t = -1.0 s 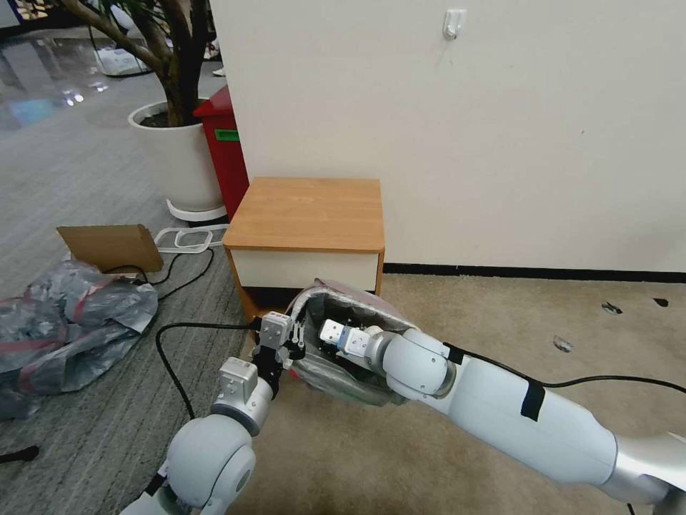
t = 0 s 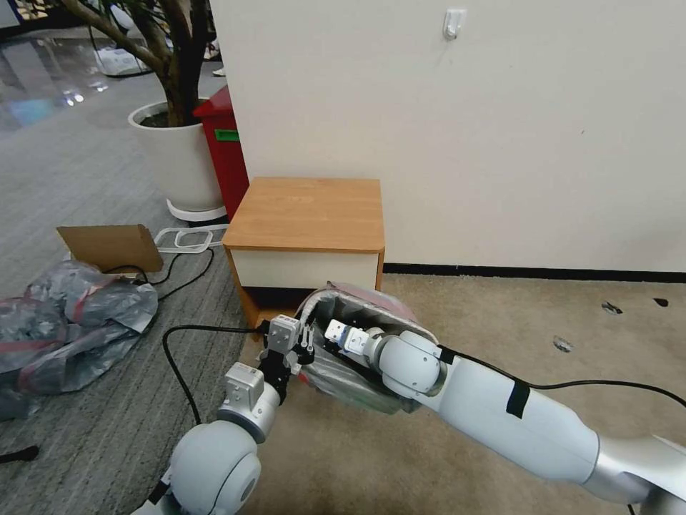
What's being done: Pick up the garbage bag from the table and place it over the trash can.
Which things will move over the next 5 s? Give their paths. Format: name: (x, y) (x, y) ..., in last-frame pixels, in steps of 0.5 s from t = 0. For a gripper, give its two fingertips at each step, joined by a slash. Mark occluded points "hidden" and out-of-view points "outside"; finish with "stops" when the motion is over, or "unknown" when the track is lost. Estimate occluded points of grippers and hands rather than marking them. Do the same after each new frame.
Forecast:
gray plastic garbage bag: (366, 349) (366, 351) (366, 353) (366, 355) (367, 362) (373, 397) (379, 424) (373, 424) stops
small rectangular trash can: (366, 352) (366, 354) (366, 355) (366, 357) (367, 364) (373, 398) (379, 425) (373, 425) stops
robot's left gripper: (315, 304)/(317, 304) (322, 307)/(324, 308) (315, 310)/(318, 311) (312, 315)/(314, 316) (312, 334)/(315, 334) (316, 372)/(318, 371) (320, 396)/(322, 396) (311, 398)/(326, 395) (293, 396)/(334, 392) (227, 339)/(279, 345) (184, 330)/(241, 338)
robot's right gripper: (333, 332)/(332, 332) (336, 331)/(336, 331) (333, 335)/(333, 335) (337, 344)/(337, 344) (345, 330)/(345, 330) (423, 279)/(401, 286) (487, 306)/(435, 308) (488, 305)/(434, 306) (493, 310)/(439, 308) (508, 329)/(455, 324) (534, 348)/(478, 342)

